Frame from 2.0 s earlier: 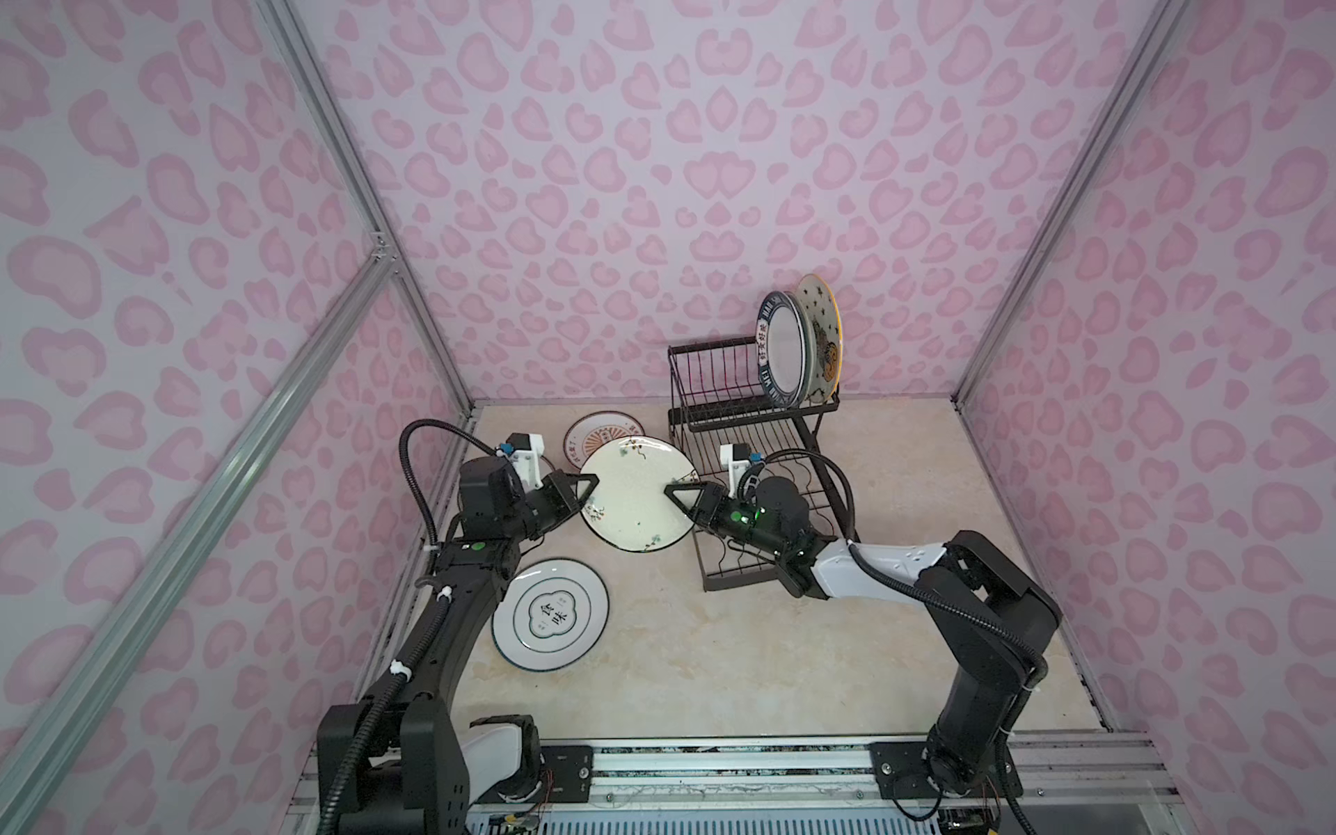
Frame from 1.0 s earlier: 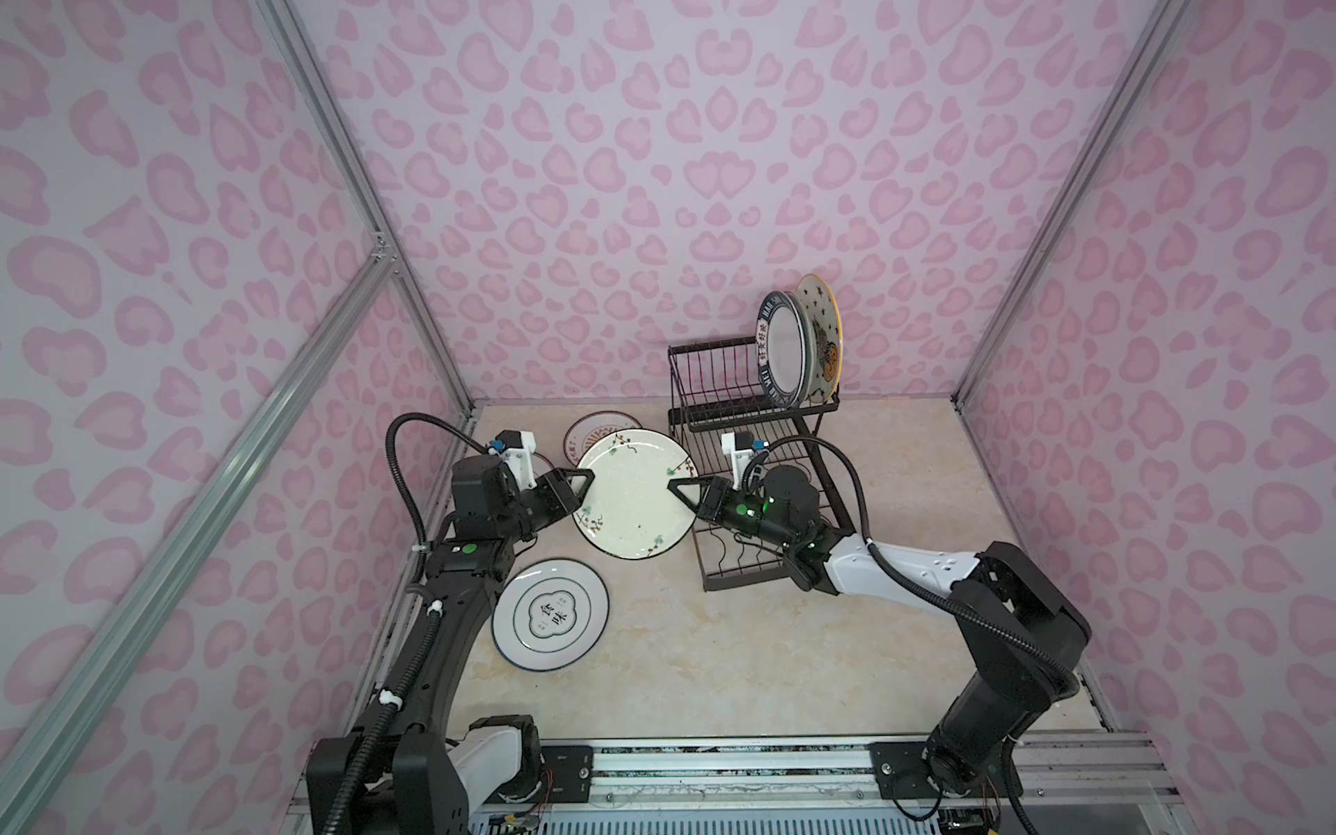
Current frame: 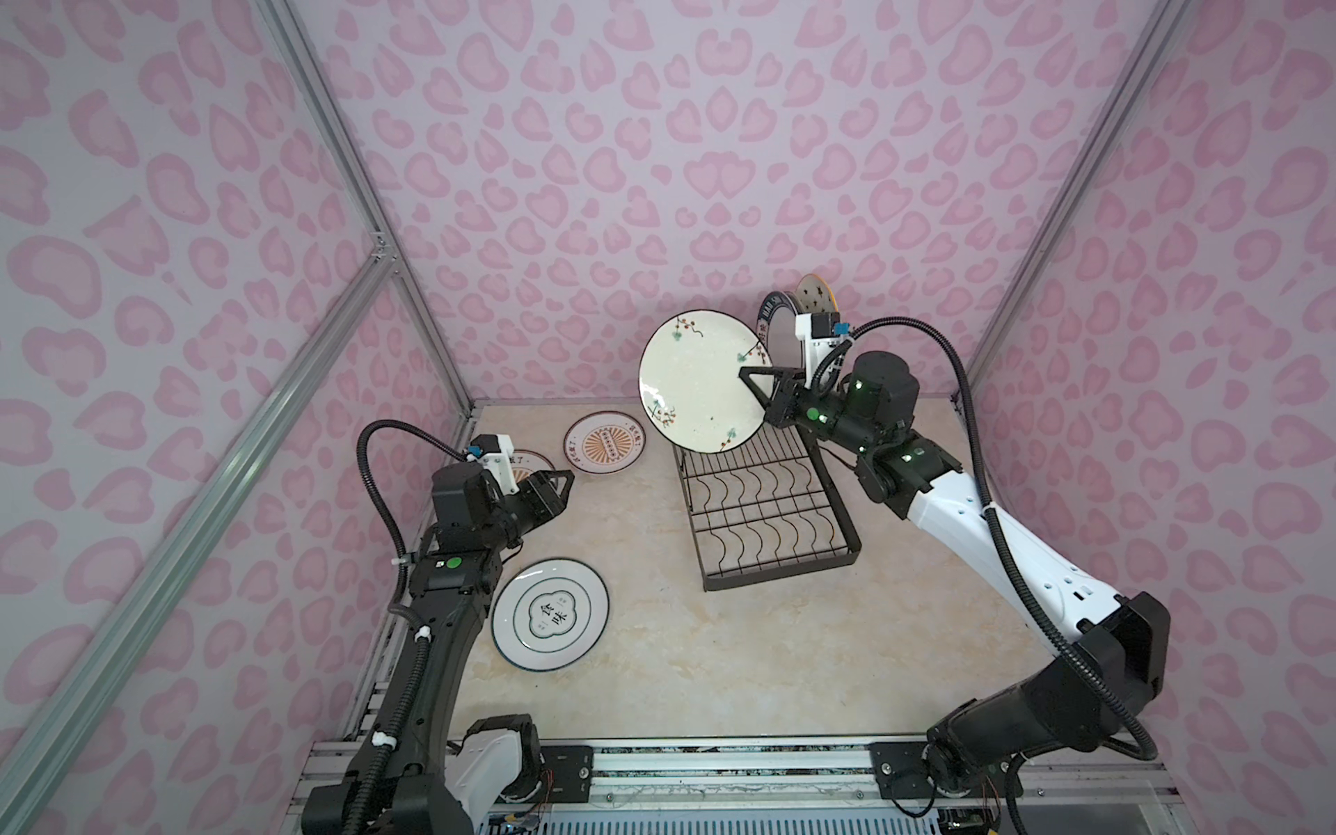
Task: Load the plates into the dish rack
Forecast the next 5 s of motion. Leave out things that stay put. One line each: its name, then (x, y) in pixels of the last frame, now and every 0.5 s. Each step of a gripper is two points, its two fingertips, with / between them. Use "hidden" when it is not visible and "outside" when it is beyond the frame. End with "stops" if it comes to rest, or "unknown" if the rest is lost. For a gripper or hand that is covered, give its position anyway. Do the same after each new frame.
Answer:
white plate with floral sprigs: (706, 380) (745, 330) (754, 328) (758, 324) (759, 324) (760, 332) (760, 342) (763, 348) stops
robot's right gripper: (742, 371)/(744, 371) (775, 320)/(779, 320) (787, 316)/(791, 316) (772, 315)/(776, 314) (772, 316)/(777, 316) (776, 323)/(780, 322) (772, 336)/(776, 335) (773, 341)/(777, 340) (771, 332)/(788, 331) (775, 305)/(801, 303) (819, 311)/(848, 309)

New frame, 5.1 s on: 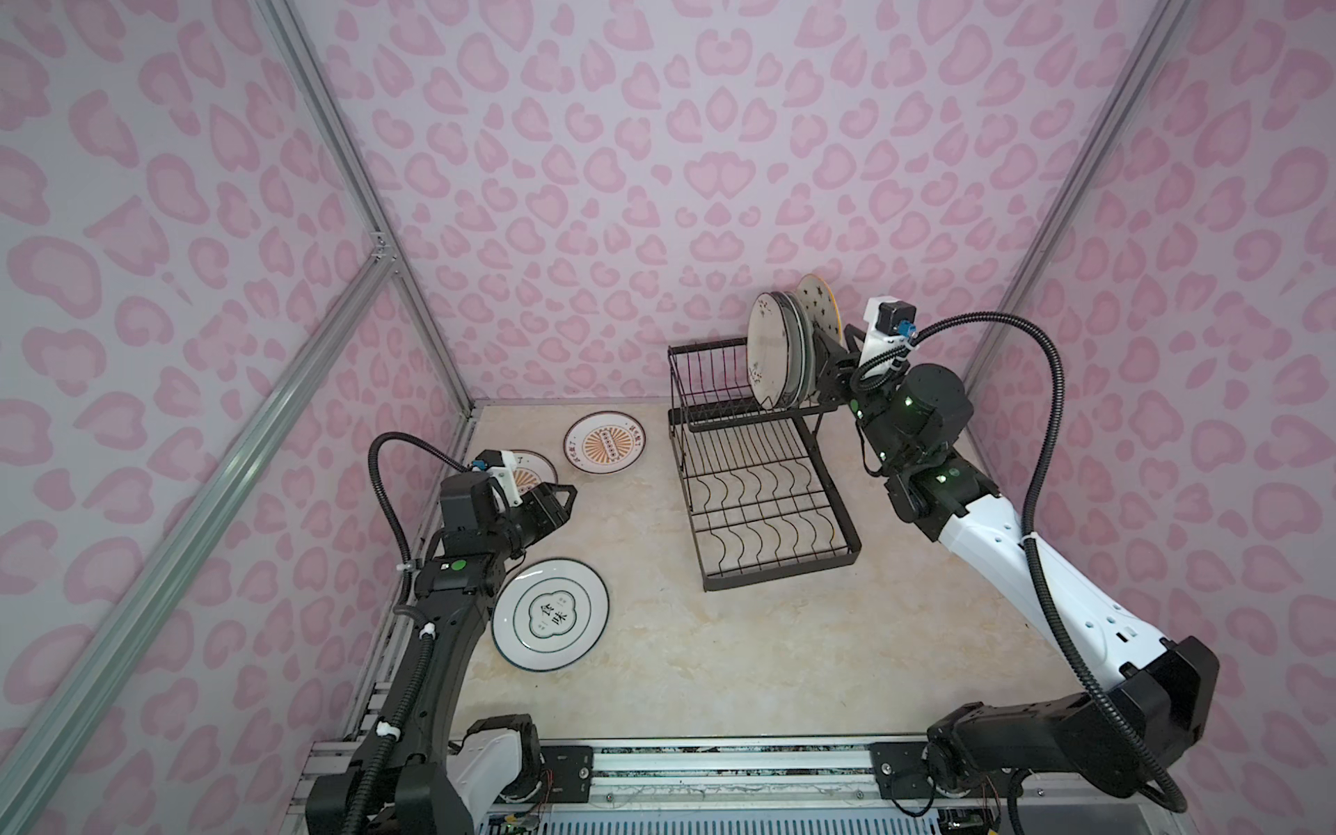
robot's left gripper: (554, 502)/(574, 489) (552, 506)/(569, 489) (561, 501)/(577, 482) (549, 511)/(564, 490) (511, 532)/(524, 508) (512, 541)/(522, 517) (505, 540)/(513, 517) (502, 530)/(508, 512) stops
robot's right gripper: (815, 332)/(843, 328) (778, 460)/(797, 457) (770, 482)/(788, 479) (776, 491)/(794, 487) (777, 492)/(796, 490) stops

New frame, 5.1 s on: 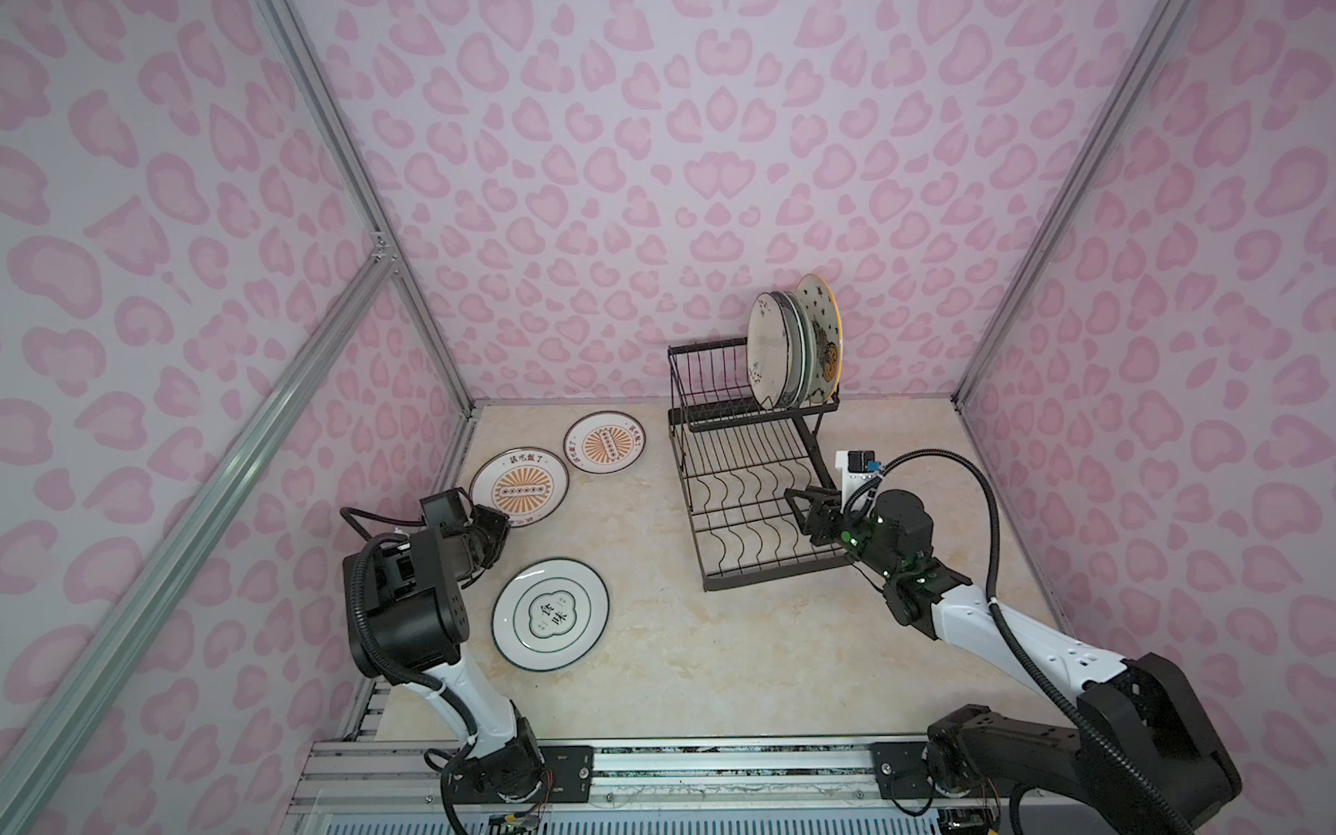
large plate with orange sunburst: (520, 486) (522, 484) (522, 483) (524, 482) (524, 485) (521, 489) (518, 491) (520, 472) (541, 463) (582, 476) (616, 495)
robot's left gripper: (505, 527)/(507, 522) (504, 521)/(505, 518) (503, 520)/(504, 517) (504, 518)/(505, 515) (502, 518)/(503, 516) (495, 521)/(496, 519) (493, 521)/(494, 519) (492, 503)/(493, 501) (510, 493)/(511, 491) (546, 503)/(547, 501) (574, 515)/(575, 514)
robot's right gripper: (787, 492)/(805, 490) (789, 492)/(808, 490) (790, 491)/(809, 488) (789, 491)/(808, 489) (789, 493)/(808, 491) (789, 493)/(808, 491) (787, 495)/(807, 493) (787, 495)/(806, 493) (780, 492)/(799, 491) (767, 493)/(789, 492) (756, 490)/(776, 490)

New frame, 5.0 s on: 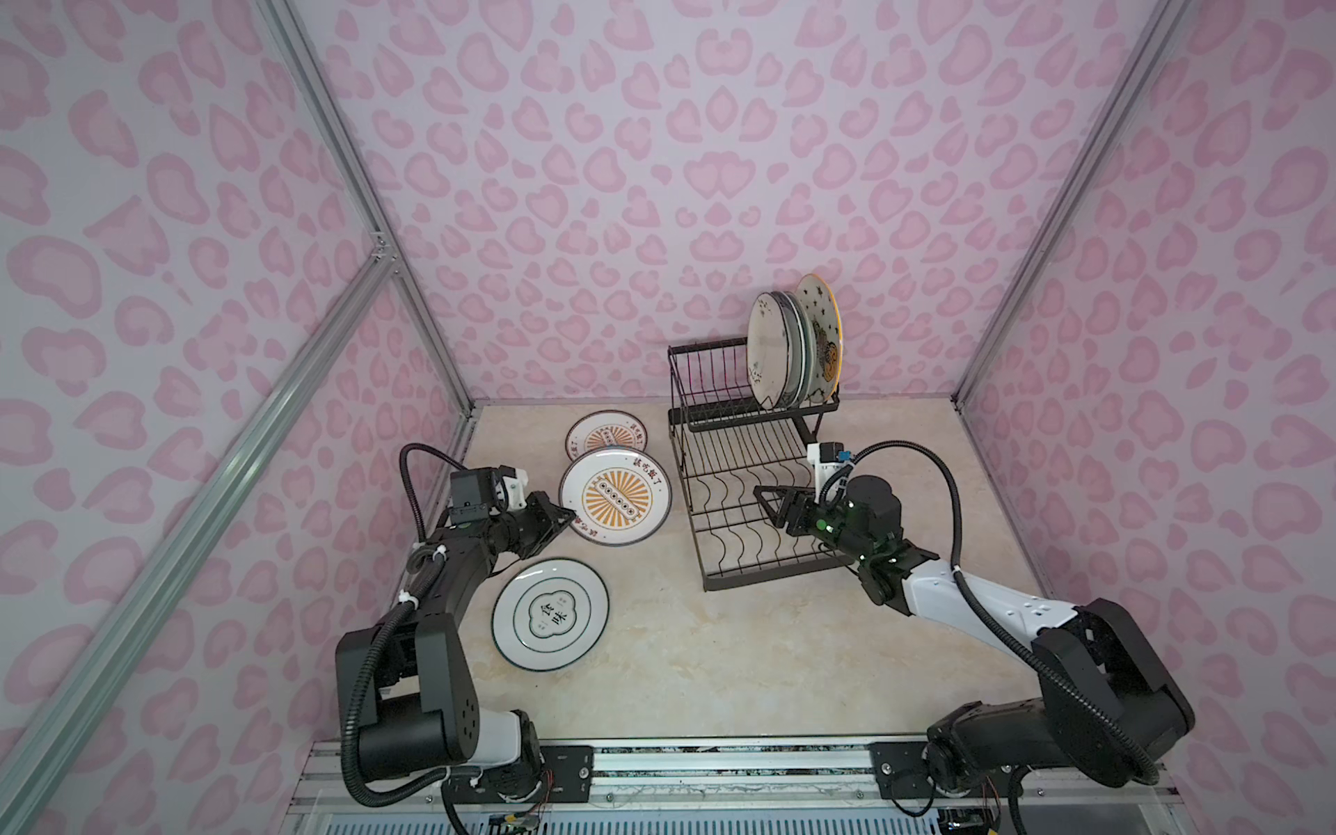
large plate with orange sunburst: (616, 495) (645, 505) (681, 506) (695, 500) (703, 494) (712, 493) (714, 493) (712, 491) (714, 495) (727, 504) (737, 484)
robot's left gripper: (574, 515)/(575, 514) (600, 518)/(602, 517) (638, 517)/(639, 516) (654, 502)/(655, 501) (660, 498)/(661, 497) (666, 500)/(667, 499) (667, 500)/(668, 499) (665, 501)/(668, 499) (660, 500)/(672, 494) (649, 498)/(662, 492) (630, 493)/(643, 487)
robot's right gripper: (756, 490)/(776, 490) (743, 487)/(763, 488) (740, 489)/(756, 491) (746, 496)/(760, 498) (748, 498)/(758, 500) (747, 498)/(754, 500) (748, 498)/(750, 499) (748, 494)/(749, 495) (750, 495)/(751, 495) (764, 514)/(765, 514) (777, 483)/(779, 482)

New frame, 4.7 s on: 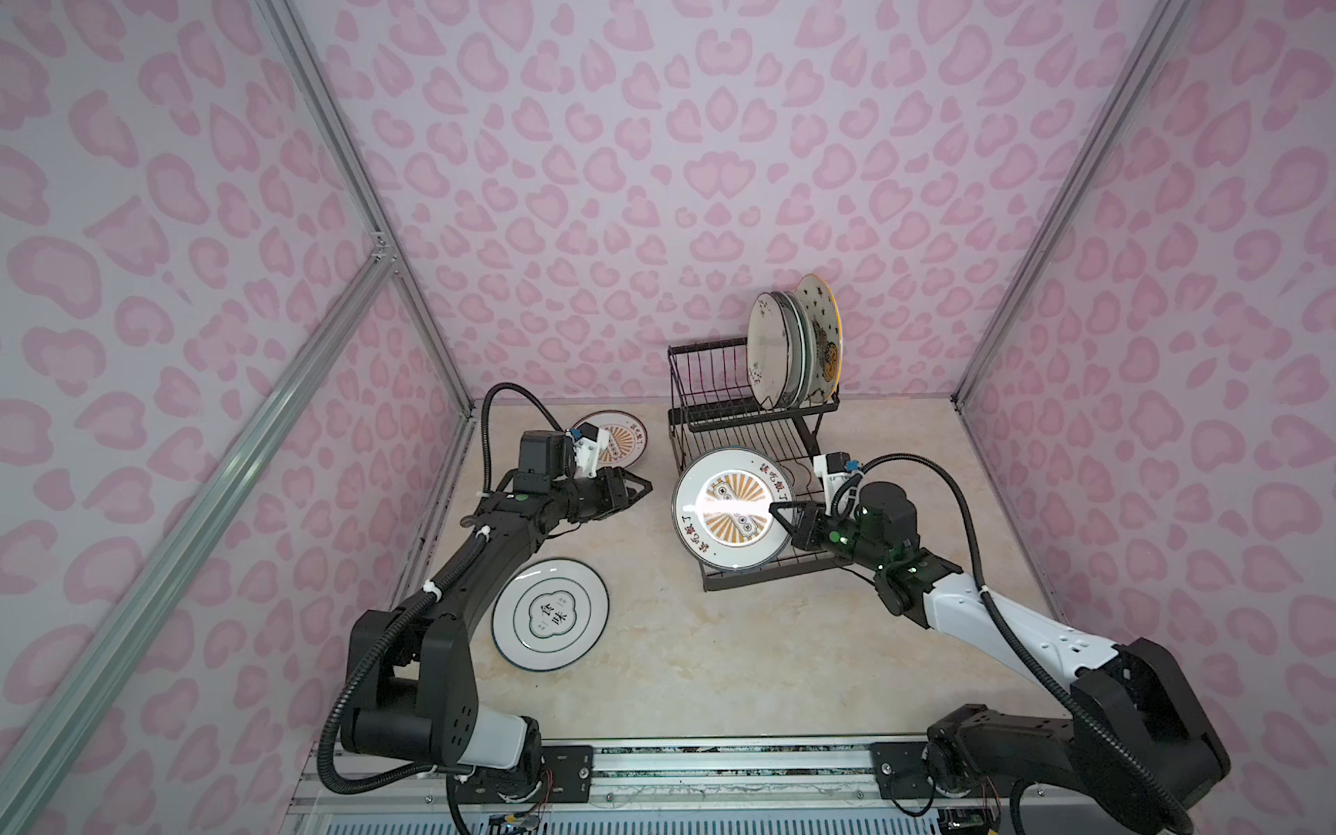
large plate with orange sunburst: (733, 507) (736, 436) (736, 331) (739, 301) (736, 307) (735, 319) (741, 322) (739, 324) stops
robot's left gripper: (637, 493)/(651, 486) (630, 494)/(643, 487) (627, 502)/(641, 495) (627, 511)/(640, 504) (626, 512)/(640, 506) stops
robot's right gripper: (771, 507)/(772, 507) (777, 440)/(778, 440) (775, 330)/(777, 330) (772, 306)/(775, 306) (761, 311)/(764, 311) (761, 324)/(763, 323) (765, 326)/(768, 326) (765, 334)/(767, 333) (754, 327)/(756, 327) stops

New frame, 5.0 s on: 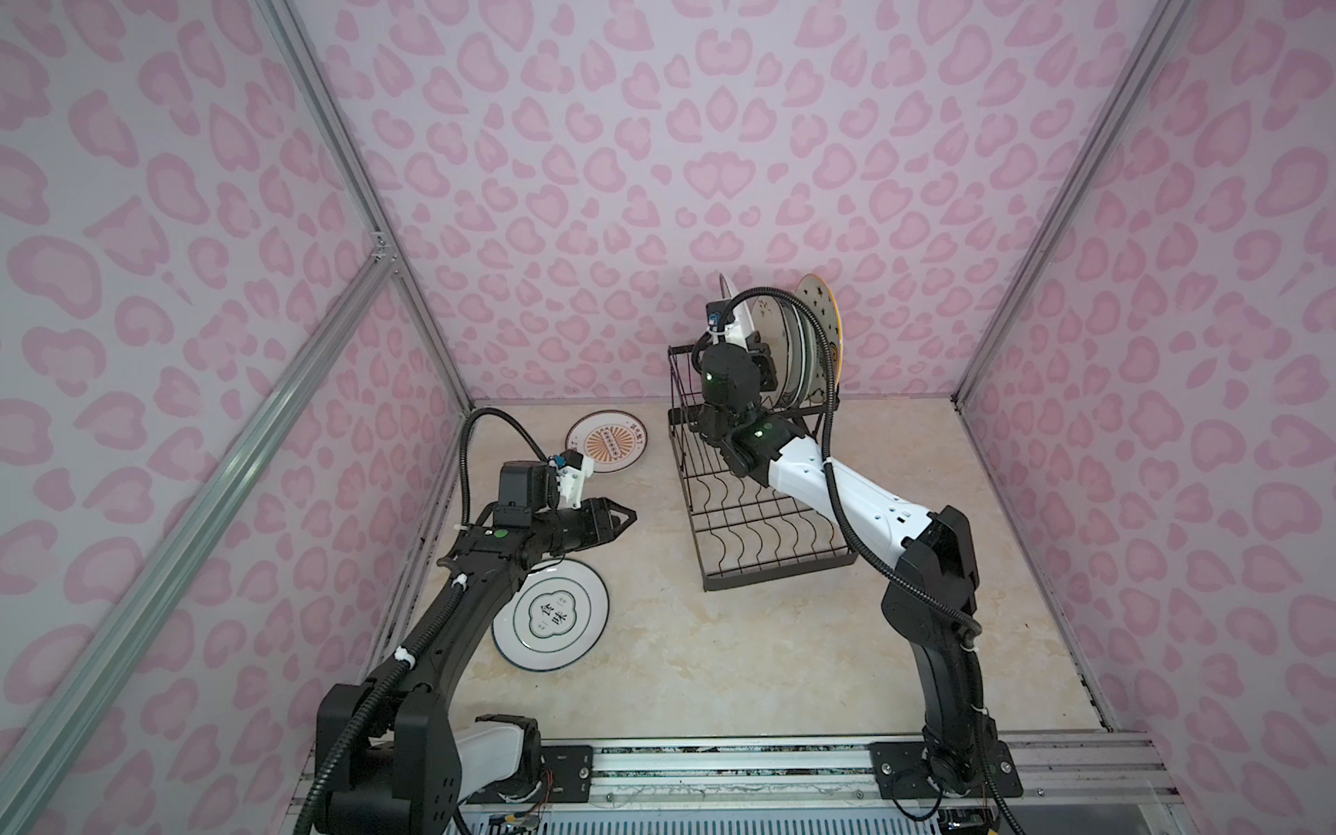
robot's left gripper: (621, 520)/(635, 515) (619, 521)/(633, 516) (618, 521)/(633, 516) (616, 522)/(632, 516) (615, 523)/(632, 516) (614, 523)/(632, 516) (612, 523)/(630, 516) (606, 517)/(625, 508) (598, 507)/(618, 497) (582, 508)/(603, 495) (557, 510)/(577, 495)
robot's right gripper: (753, 335)/(755, 334) (756, 338)/(758, 338) (755, 347)/(757, 347) (756, 352)/(759, 352) (749, 346)/(772, 343) (754, 328)/(781, 325) (757, 317)/(795, 314) (796, 318)/(847, 315) (802, 401)/(847, 397) (771, 464)/(807, 458) (758, 479)/(789, 475)

